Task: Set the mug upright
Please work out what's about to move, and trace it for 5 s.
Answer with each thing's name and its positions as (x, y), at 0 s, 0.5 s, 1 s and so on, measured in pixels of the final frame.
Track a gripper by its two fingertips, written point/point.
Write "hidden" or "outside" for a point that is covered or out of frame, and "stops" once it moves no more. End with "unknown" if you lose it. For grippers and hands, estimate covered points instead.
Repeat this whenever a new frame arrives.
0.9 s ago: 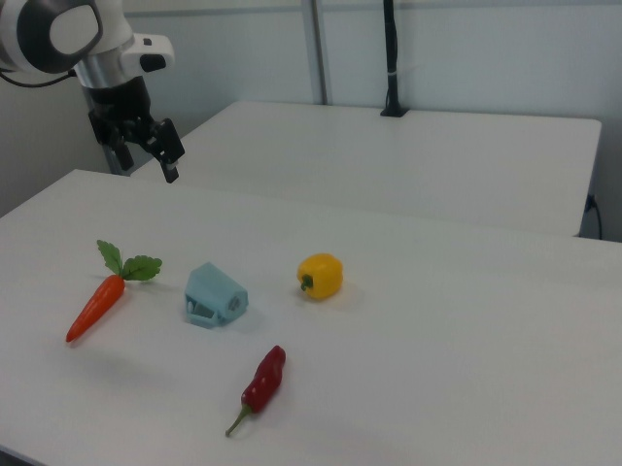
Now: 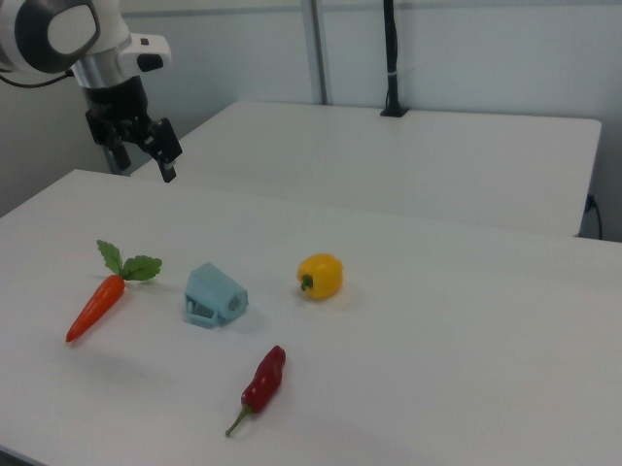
light blue mug: (216, 295) (216, 295) (216, 295) (216, 295) (216, 295) (216, 295) (217, 297) (221, 302) (207, 287) (195, 273) (207, 278)
gripper: (170, 179)/(128, 168) (167, 186)/(126, 176) (172, 209)/(143, 202) (190, 237)/(169, 233) (202, 254)/(181, 253) (211, 266)/(189, 268) (234, 279)/(213, 284) (240, 293)/(223, 300) (230, 289)/(228, 290) (219, 275)/(215, 276) (231, 269)/(227, 268)

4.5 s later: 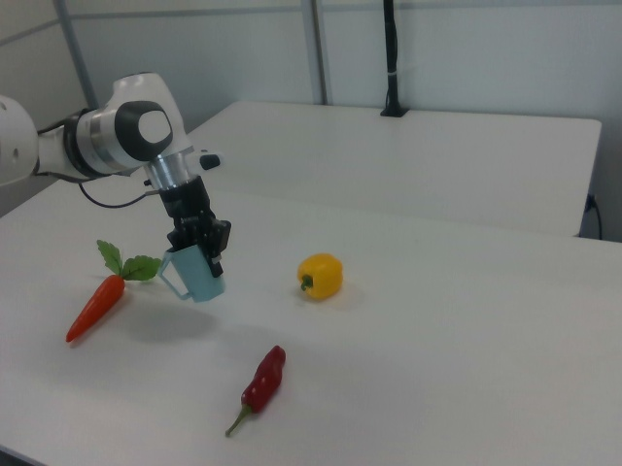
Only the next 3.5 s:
light blue mug: (194, 273) (207, 278) (219, 283) (225, 285) stops
gripper: (219, 276)/(216, 276) (229, 269)/(226, 268) (252, 278)/(248, 277) (253, 288)/(240, 287) (263, 269)/(220, 265) (222, 197)/(178, 188) (166, 169)/(128, 154) (183, 167)/(140, 153)

